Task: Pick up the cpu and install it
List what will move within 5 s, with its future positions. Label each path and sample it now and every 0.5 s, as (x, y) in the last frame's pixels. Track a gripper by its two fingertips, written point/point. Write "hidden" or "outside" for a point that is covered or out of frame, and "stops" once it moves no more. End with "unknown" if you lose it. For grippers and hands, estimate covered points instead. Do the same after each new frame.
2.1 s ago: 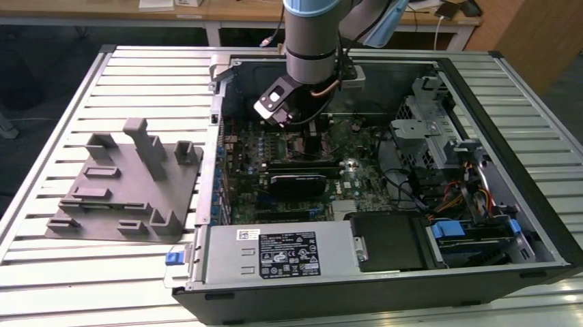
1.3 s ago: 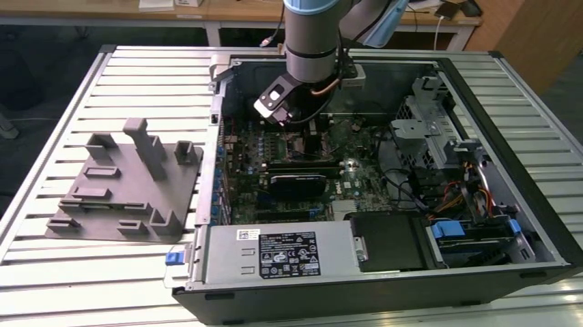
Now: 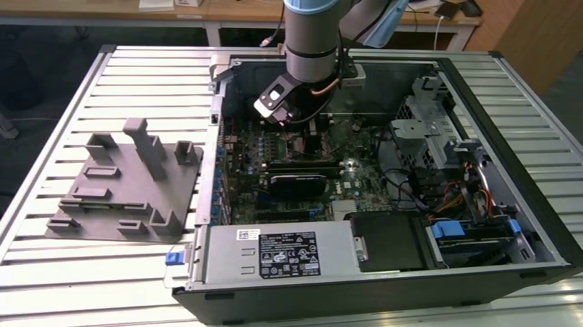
gripper: (308, 157)/(305, 141) (308, 157)/(305, 141) (308, 158)/(305, 141) (308, 158)/(305, 140) (308, 156)/(306, 137) (309, 153)/(306, 134) (309, 151)/(307, 132) (309, 151)/(307, 132) (309, 149)/(307, 135) (308, 145)/(307, 139) (308, 142)/(308, 142)

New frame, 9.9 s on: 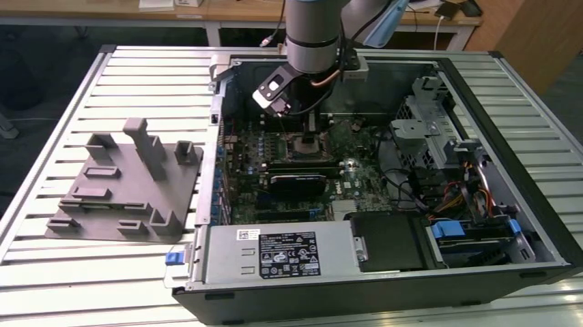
gripper: (307, 145)/(307, 145) (308, 143)/(308, 143) (308, 142)/(308, 142) (308, 141)/(308, 141) (308, 140)/(308, 140) (308, 139)/(308, 139) (309, 137)/(309, 137) (309, 135)/(309, 135) stops

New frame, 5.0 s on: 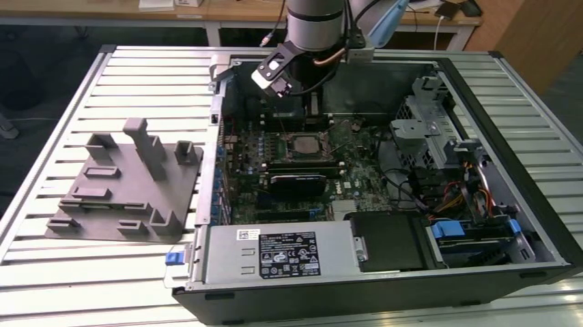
gripper: (309, 133)/(309, 132) (310, 131)/(310, 131) (310, 129)/(310, 128) (310, 128)/(310, 128) (314, 128)/(314, 128) (317, 128)/(317, 128) (320, 128)/(320, 128) (324, 128)/(324, 128) (327, 128)/(327, 128) (330, 128)/(330, 128) (333, 128)/(333, 128)

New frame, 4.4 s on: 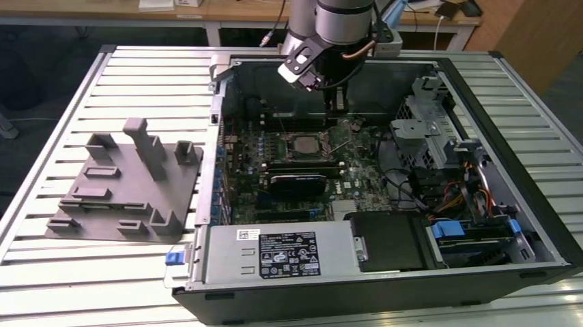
gripper: (330, 128)/(330, 128) (333, 128)/(333, 128) (336, 128)/(336, 128) (339, 128)/(339, 128) (343, 128)/(343, 128) (347, 128)/(347, 127) (352, 128)/(352, 127) (358, 128)/(357, 127) (360, 128)/(360, 128) stops

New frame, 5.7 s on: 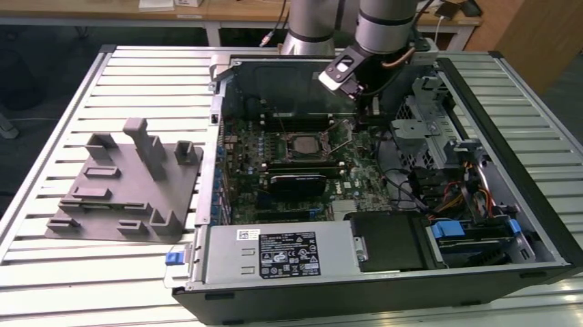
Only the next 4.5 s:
metal CPU socket cover: (338, 135) (338, 135) (337, 135) (335, 135) (334, 134) (332, 134) (328, 135) (322, 137) (315, 140) (309, 143)
gripper: (359, 132)/(359, 132) (358, 132)/(358, 132) (355, 133)/(355, 132) (352, 133)/(352, 133) (348, 133)/(348, 133) (345, 133)/(345, 133) (342, 134)/(342, 133) (338, 134)/(338, 134) (333, 134)/(333, 134) (328, 134)/(328, 134)

